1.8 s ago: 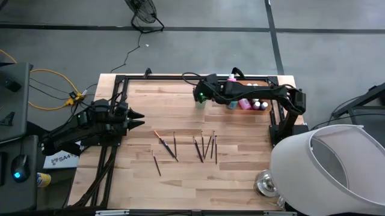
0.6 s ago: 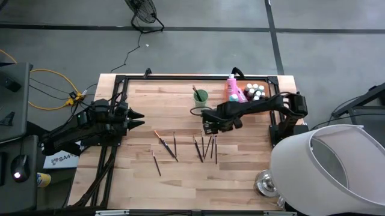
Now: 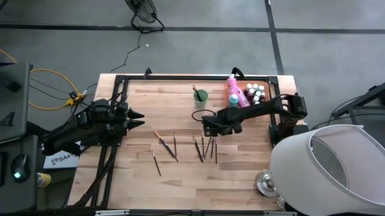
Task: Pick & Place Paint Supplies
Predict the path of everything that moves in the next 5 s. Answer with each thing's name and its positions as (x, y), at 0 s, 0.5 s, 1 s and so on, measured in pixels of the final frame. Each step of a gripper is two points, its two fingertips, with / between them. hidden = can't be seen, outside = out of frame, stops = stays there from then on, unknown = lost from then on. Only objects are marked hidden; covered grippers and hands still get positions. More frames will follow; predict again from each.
thin dark paintbrush: (216, 149) (217, 149) (218, 149) (220, 149) (218, 147) (208, 134) (191, 107) (200, 91) stops
robot's right gripper: (216, 134)/(222, 133) (215, 137)/(221, 136) (217, 135)/(220, 135) (217, 136)/(217, 136) (214, 134)/(214, 134) (206, 120)/(206, 120) (192, 96)/(192, 96) (202, 77)/(202, 77) (199, 79)/(199, 79) (198, 83)/(202, 81) (200, 112)/(206, 111)

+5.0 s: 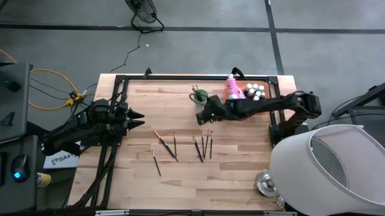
thin dark paintbrush: (211, 145) (211, 145) (211, 145) (211, 145) (211, 145) (214, 145) (213, 138) (203, 122) hidden hidden hidden
robot's right gripper: (200, 112)/(206, 111) (209, 126)/(215, 126) (210, 132)/(216, 131) (210, 132)/(216, 132) (212, 132)/(216, 131) (213, 133)/(216, 132) (214, 133)/(214, 133) (200, 102)/(200, 102) (201, 80)/(201, 80) (206, 75)/(206, 75) (199, 83)/(203, 82)

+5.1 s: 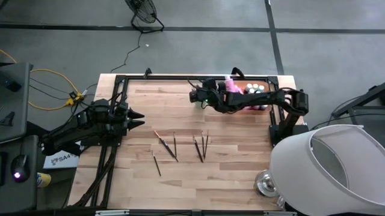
thin dark paintbrush: (206, 145) (206, 145) (206, 145) (206, 145) (206, 145) (207, 145) (213, 145) (202, 125) hidden hidden hidden
robot's right gripper: (198, 85)/(203, 84) (202, 115)/(208, 114) (206, 125)/(212, 125) (206, 127)/(212, 127) (205, 130)/(212, 130) (210, 132)/(212, 131) (211, 132)/(211, 132) (200, 106)/(200, 106) (198, 81)/(198, 81) (205, 76)/(205, 76) (200, 85)/(200, 85)

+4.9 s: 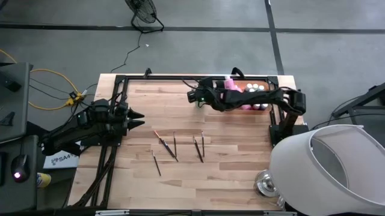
robot's right gripper: (199, 84)/(199, 84) (197, 90)/(200, 88) (192, 97)/(201, 92) (200, 128)/(209, 124) (195, 133)/(204, 131) (198, 131)/(207, 130) (200, 133)/(207, 133) (202, 135)/(206, 134) (203, 136)/(203, 136) (196, 129)/(196, 129) (194, 105)/(194, 105)

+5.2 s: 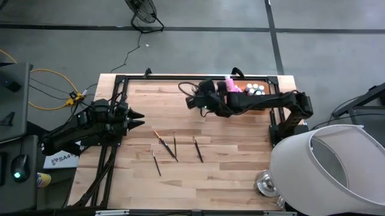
robot's right gripper: (197, 88)/(197, 88) (201, 76)/(201, 76) (199, 85)/(200, 84) (194, 98)/(201, 93) (187, 121)/(193, 118) (184, 129)/(191, 127) (188, 134)/(195, 131) (190, 135)/(197, 132) (192, 135)/(197, 133) (194, 137)/(195, 136) (193, 131)/(193, 131)

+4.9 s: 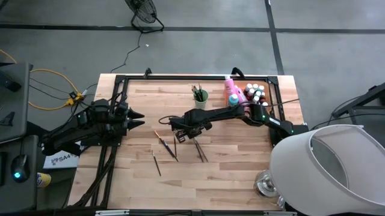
robot's right gripper: (194, 135)/(194, 135) (192, 108)/(192, 108) (203, 79)/(203, 79) (200, 81)/(200, 81) (201, 87)/(201, 87) (197, 91)/(203, 88) (191, 103)/(198, 99) (188, 129)/(194, 125) (178, 143)/(184, 139) (180, 143)/(185, 140) (182, 139)/(186, 136)

